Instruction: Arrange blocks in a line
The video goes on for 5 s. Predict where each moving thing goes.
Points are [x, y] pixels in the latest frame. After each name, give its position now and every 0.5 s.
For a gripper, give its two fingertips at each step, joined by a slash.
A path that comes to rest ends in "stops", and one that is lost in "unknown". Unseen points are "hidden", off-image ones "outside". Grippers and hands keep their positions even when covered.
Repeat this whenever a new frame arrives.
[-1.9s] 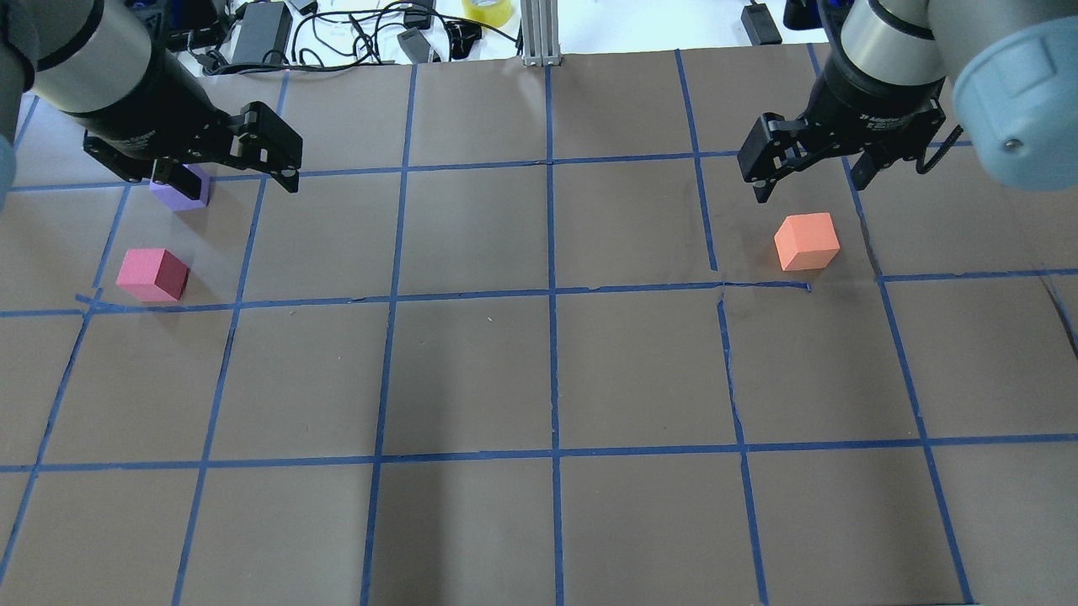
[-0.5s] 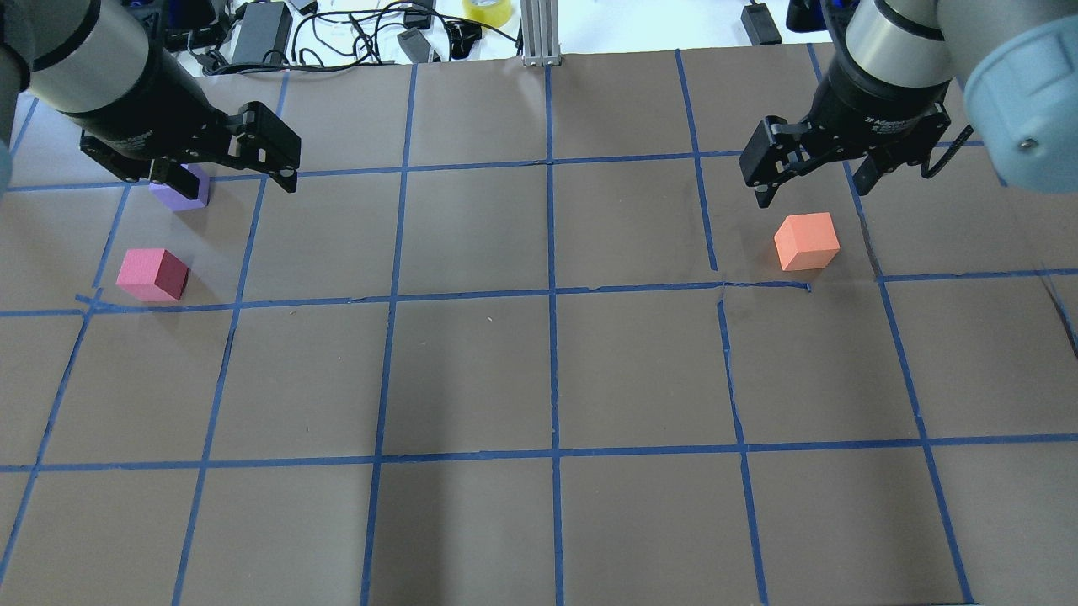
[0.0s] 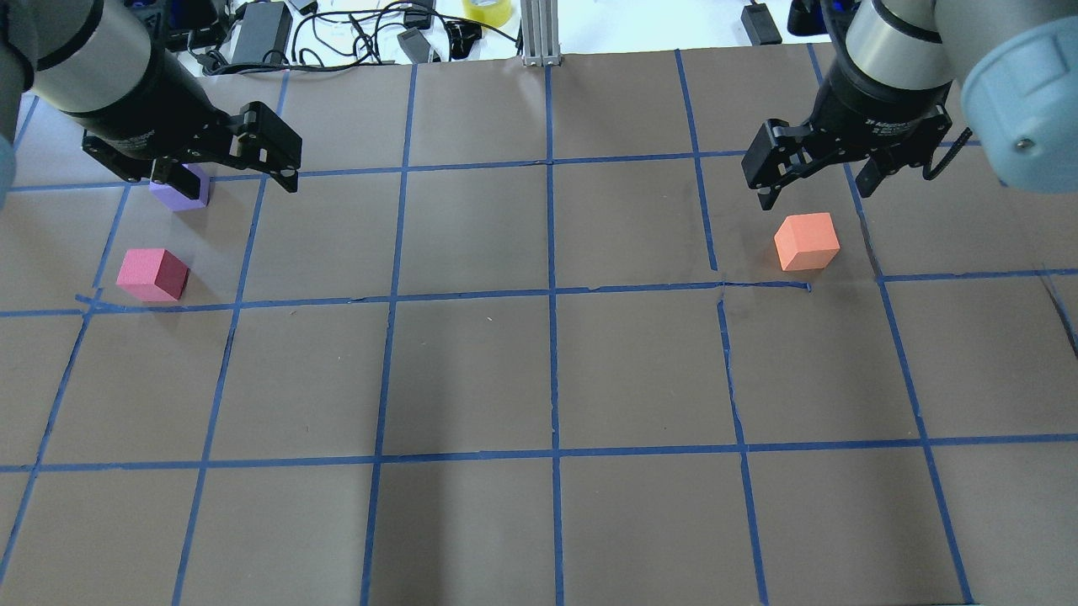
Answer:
orange block: [807, 241] [807, 241] [807, 241] [807, 241] [807, 241] [807, 241] [807, 241] [807, 242] [811, 234] [767, 220] [673, 207]
robot's right gripper: [767, 200]/[857, 190] [787, 197]/[877, 183] [824, 184]/[910, 166] [817, 183]/[888, 170] [794, 204]/[857, 194] [781, 222]/[841, 214] [784, 229]/[842, 223] [783, 237]/[836, 231] [796, 227]/[831, 223] [768, 199]/[806, 197] [663, 181]/[701, 180]

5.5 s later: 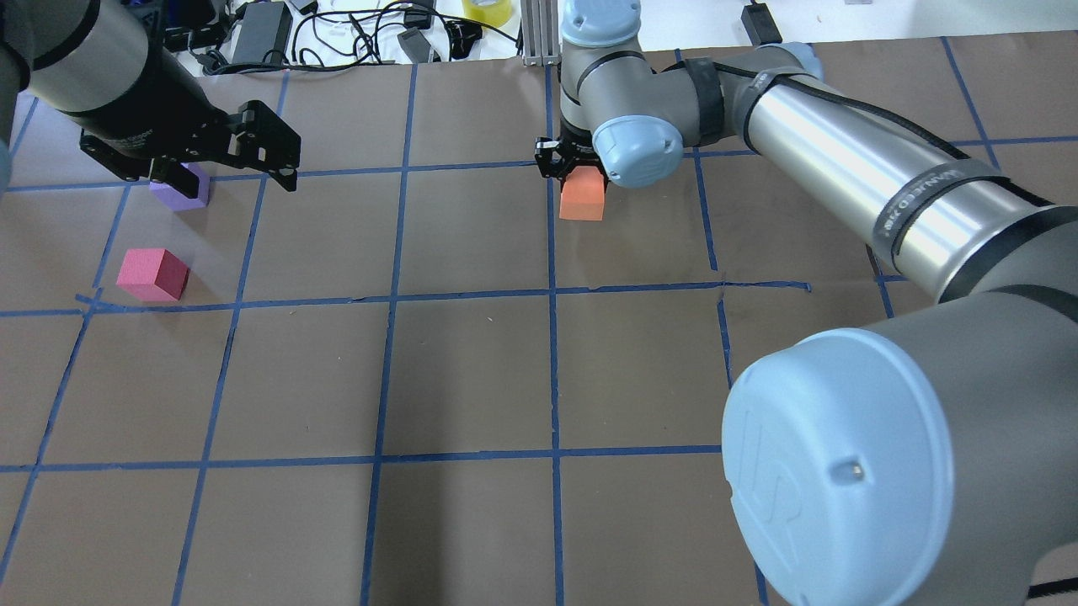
orange block: [583, 194] [542, 204] [526, 208] [524, 209] [524, 209] [524, 209] [524, 209] [524, 209] [524, 209] [524, 209] [487, 199]
robot's left gripper: [201, 190]/[290, 182] [199, 190]/[288, 182] [192, 182]/[283, 174] [182, 172]/[273, 165] [185, 179]/[275, 173] [217, 193]/[300, 184] [343, 180]/[410, 179] [448, 187]/[506, 194] [484, 188]/[538, 195] [503, 203]/[553, 204] [508, 197]/[538, 201]
robot's right gripper: [580, 184]/[615, 185] [532, 195]/[566, 198] [513, 200]/[546, 204] [501, 191]/[555, 198] [518, 155]/[578, 164] [627, 107]/[698, 105] [737, 127]/[817, 122] [754, 131]/[836, 125] [757, 142]/[843, 136] [734, 174]/[821, 165] [732, 182]/[820, 172]

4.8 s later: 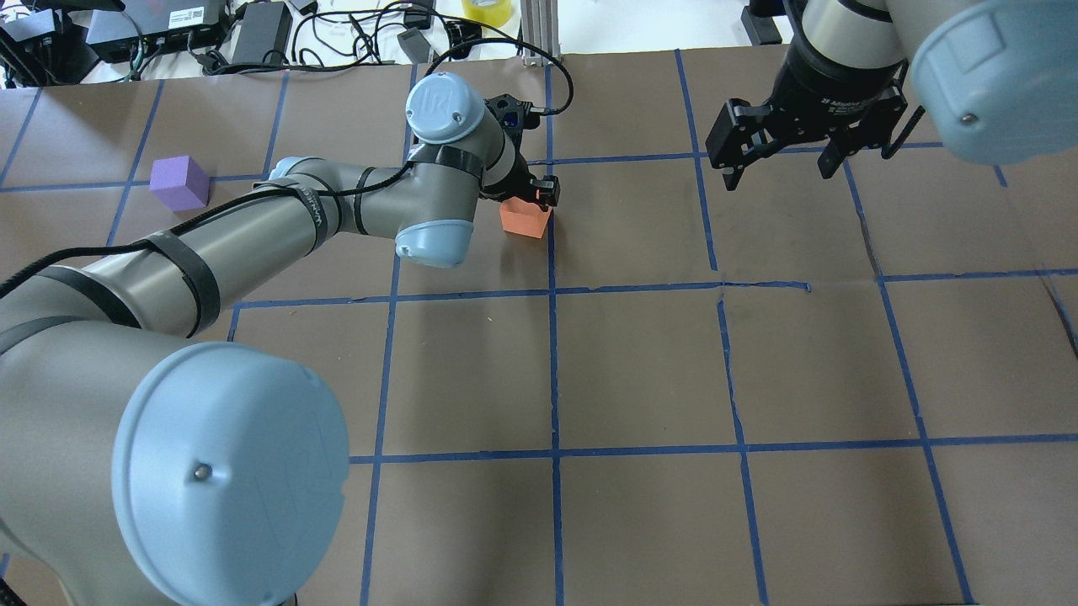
orange block: [524, 209] [435, 184] [345, 162] [242, 172] [168, 193] [147, 209] [150, 213] [157, 215] [163, 216] stops
robot's left gripper: [511, 202]/[548, 205] [465, 167]/[495, 169] [332, 154]/[365, 152] [229, 167]/[262, 161] [159, 188]/[189, 184] [136, 208]/[166, 204] [141, 212]/[171, 208] [154, 212]/[182, 208] [156, 215]/[183, 210] stops

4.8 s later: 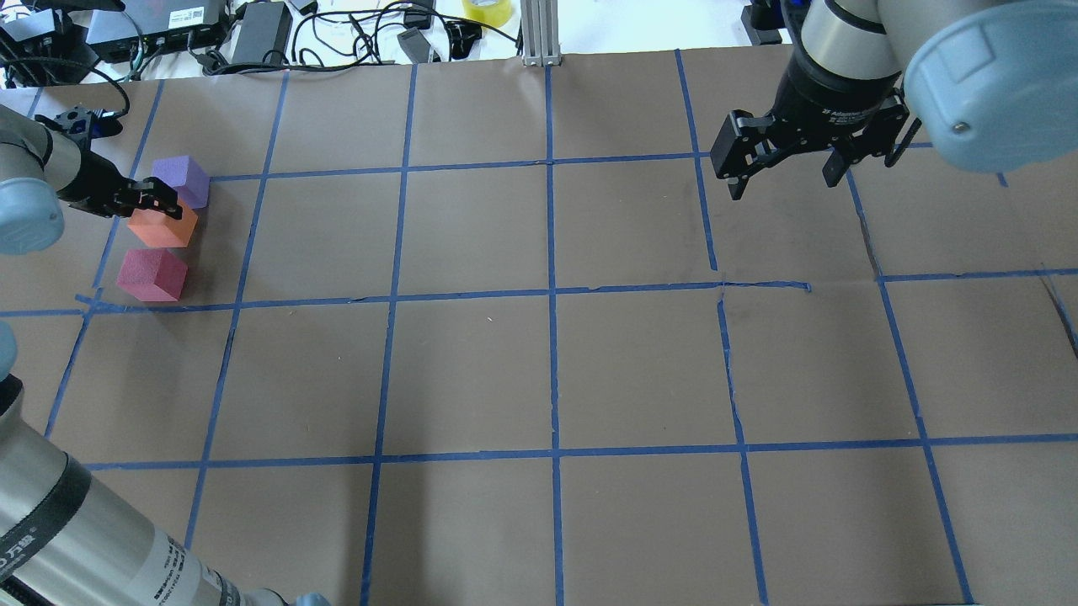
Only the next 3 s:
robot's left gripper: [154, 219]/[182, 215] [156, 223]/[186, 219] [139, 220]/[188, 213] [119, 214]/[172, 204] [126, 171]/[196, 168] [180, 147]/[269, 144] [182, 158]/[276, 157]

